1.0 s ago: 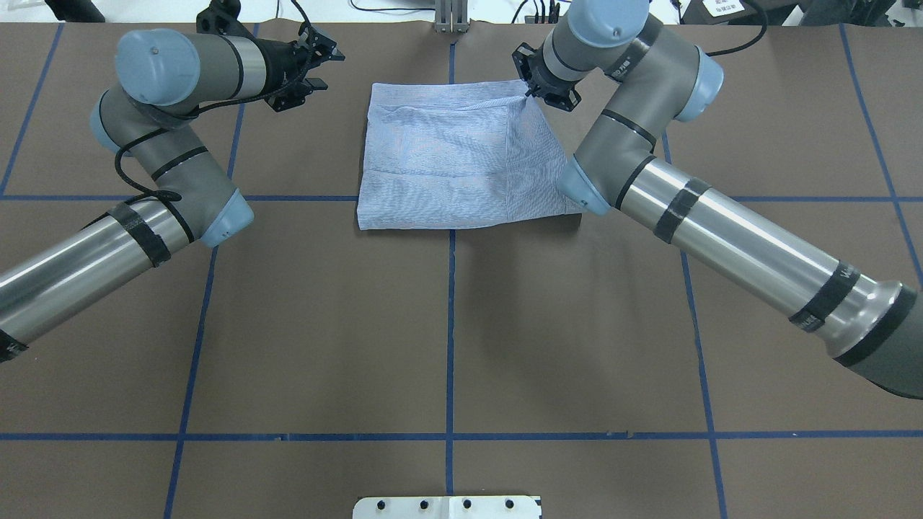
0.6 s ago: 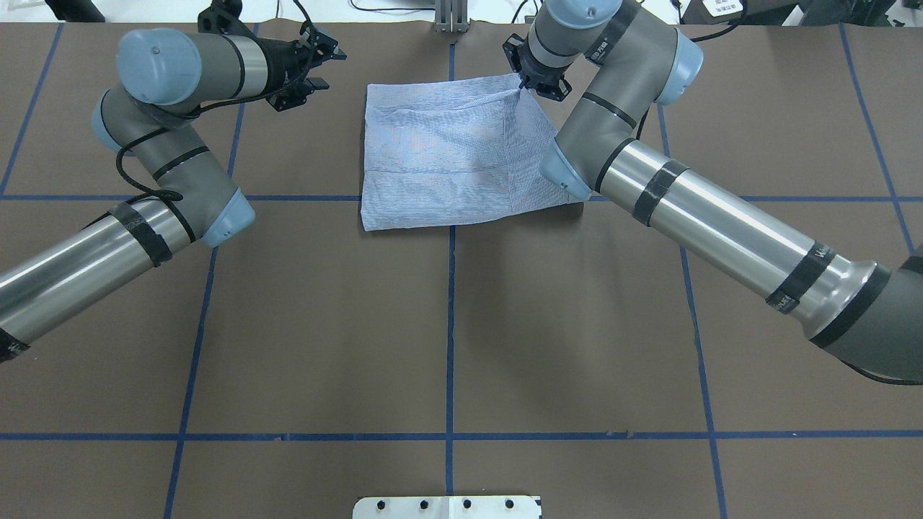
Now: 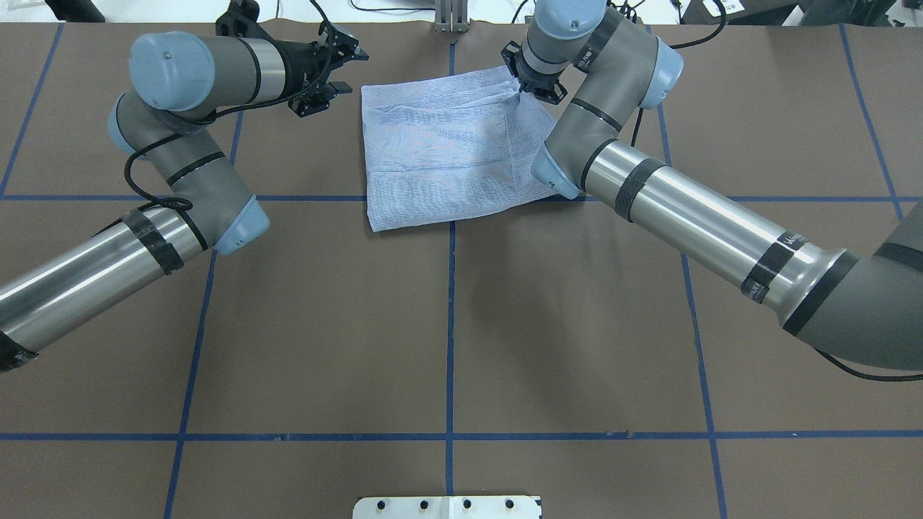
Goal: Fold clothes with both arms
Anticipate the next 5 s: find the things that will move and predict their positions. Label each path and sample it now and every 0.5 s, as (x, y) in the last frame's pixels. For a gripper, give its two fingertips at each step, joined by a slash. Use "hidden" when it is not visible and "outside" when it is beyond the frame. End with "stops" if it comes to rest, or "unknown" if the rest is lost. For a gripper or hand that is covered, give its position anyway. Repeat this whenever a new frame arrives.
robot's left gripper: (351, 87)/(366, 57) (349, 88)/(365, 58) (346, 90)/(362, 59) (343, 94)/(359, 64) (315, 116)/(332, 90) (215, 154)/(237, 143) (57, 140)/(81, 145) outside outside outside outside
robot's right gripper: (525, 90)/(525, 91) (527, 92)/(528, 93) (523, 72)/(545, 91) (536, 62)/(574, 96) (588, 90)/(627, 127) (697, 96)/(740, 130) (822, 148)/(872, 164) (906, 206)/outside outside outside outside

